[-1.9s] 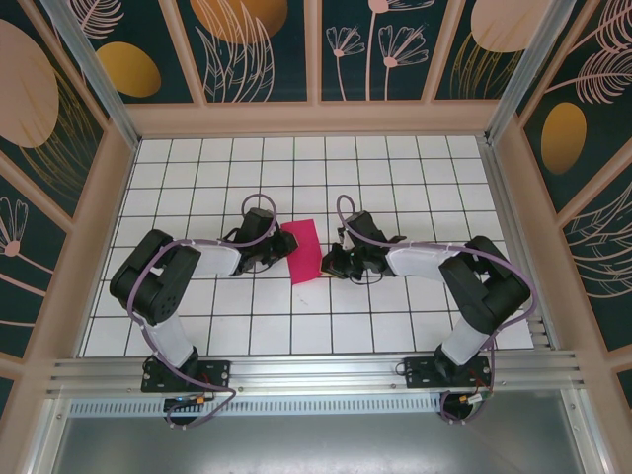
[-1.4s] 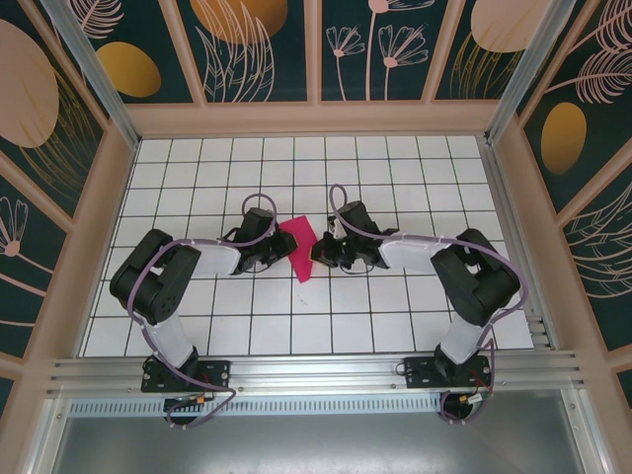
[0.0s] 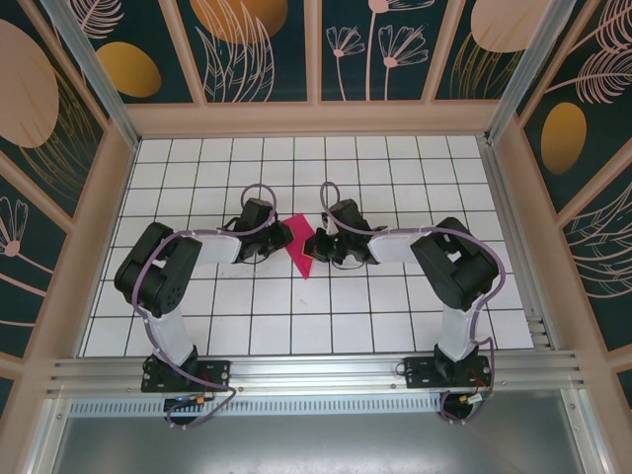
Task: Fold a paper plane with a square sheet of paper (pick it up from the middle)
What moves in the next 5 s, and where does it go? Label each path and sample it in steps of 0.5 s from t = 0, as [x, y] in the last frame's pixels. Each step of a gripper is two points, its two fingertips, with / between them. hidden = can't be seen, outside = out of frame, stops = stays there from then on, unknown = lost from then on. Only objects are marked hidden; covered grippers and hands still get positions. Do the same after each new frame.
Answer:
robot's left gripper: [286, 239]/[290, 237] [286, 239]/[291, 236] [286, 239]/[291, 236] [286, 239]/[291, 237] [286, 239]/[291, 237] [286, 239]/[291, 237] [286, 239]/[291, 237] [286, 239]/[291, 237] [280, 230]/[285, 228] [270, 235]/[274, 232] [281, 241]/[284, 239]

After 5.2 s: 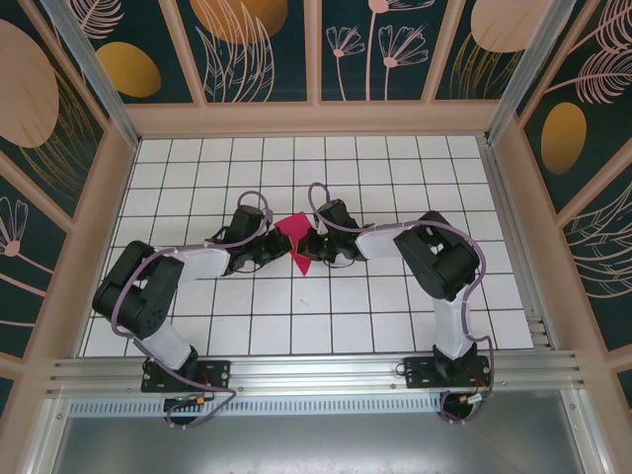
robot's right gripper: [299, 251]/[299, 251] [299, 251]/[299, 251] [299, 251]/[299, 251] [299, 252]/[299, 252] [300, 262]/[300, 262] [304, 270]/[304, 270] [304, 271]/[304, 271] [304, 274]/[304, 274] [306, 274]/[306, 274] [299, 267]/[299, 267] [304, 276]/[304, 276]

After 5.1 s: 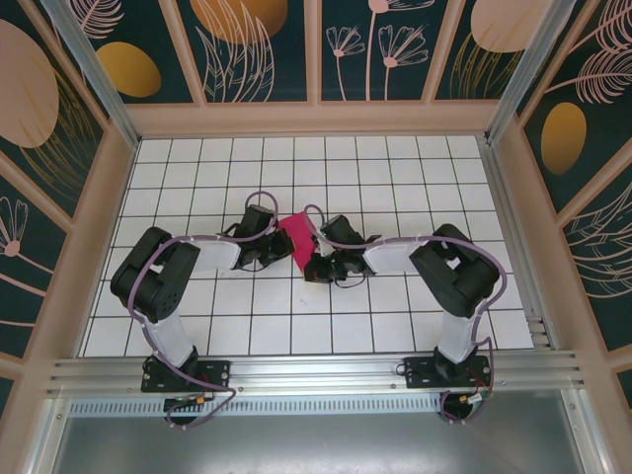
robot's left gripper: [291, 248]/[292, 248] [291, 248]/[292, 248] [291, 248]/[292, 248] [291, 248]/[292, 248] [283, 243]/[286, 242] [292, 267]/[295, 266] stops
robot's right gripper: [305, 278]/[305, 278] [303, 247]/[303, 247] [305, 253]/[305, 253] [307, 254]/[307, 254] [304, 257]/[304, 257] [300, 256]/[300, 256] [300, 255]/[300, 255] [300, 254]/[300, 254] [301, 253]/[301, 253] [303, 258]/[303, 258] [303, 259]/[303, 259]

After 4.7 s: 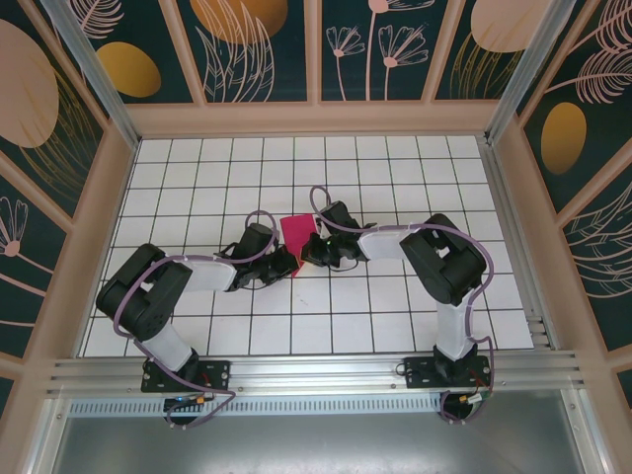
robot's left gripper: [297, 267]/[298, 266] [295, 267]/[297, 267] [295, 267]/[296, 267] [295, 267]/[296, 267] [295, 267]/[296, 266] [295, 267]/[296, 267] [295, 267]/[295, 267] [293, 268]/[295, 267] [291, 253]/[296, 250] [291, 249]/[296, 247] [286, 254]/[290, 252]
robot's right gripper: [303, 258]/[303, 258] [303, 258]/[303, 258] [305, 252]/[305, 252] [312, 244]/[312, 244] [322, 231]/[322, 231] [304, 242]/[304, 242] [312, 245]/[312, 245] [328, 229]/[329, 229] [324, 234]/[339, 238] [315, 239]/[328, 245] [307, 240]/[319, 246]

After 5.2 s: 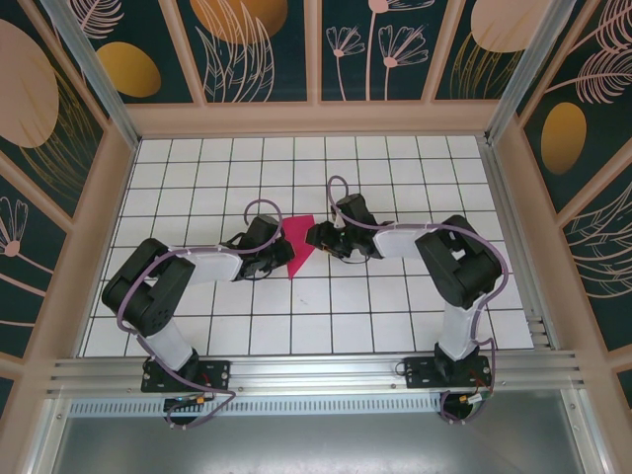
red paper sheet: [298, 241] [298, 241] [298, 241] [298, 240] [308, 231] [317, 230] [319, 236] stops
robot's left gripper: [286, 254]/[290, 252] [286, 254]/[290, 252] [286, 254]/[290, 252] [285, 254]/[289, 252] [280, 246]/[289, 243] [267, 235]/[289, 231] [279, 238]/[300, 244] [291, 239]/[307, 250] [306, 243]/[316, 254] [310, 244]/[315, 249] [311, 246]/[312, 247]
robot's right gripper: [307, 240]/[319, 246] [307, 241]/[318, 246] [303, 239]/[311, 244] [302, 245]/[306, 247] [311, 240]/[311, 240] [330, 227]/[330, 227] [323, 239]/[323, 239] [325, 239]/[325, 239] [323, 237]/[323, 237] [321, 239]/[321, 239] [326, 220]/[337, 234]

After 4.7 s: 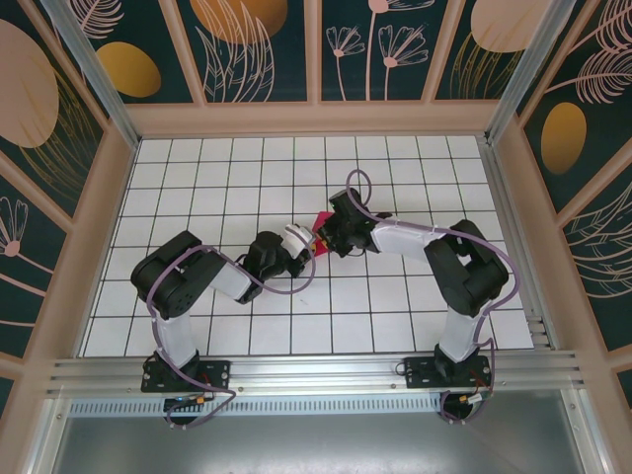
robot's right gripper: [321, 235]/[323, 239] [334, 220]/[344, 231] [326, 232]/[332, 237] [328, 241]/[332, 244] [326, 242]/[332, 247] [322, 239]/[333, 248] [327, 236]/[336, 243] [322, 228]/[331, 233] [317, 235]/[327, 240] [314, 237]/[325, 242] [313, 239]/[322, 243]

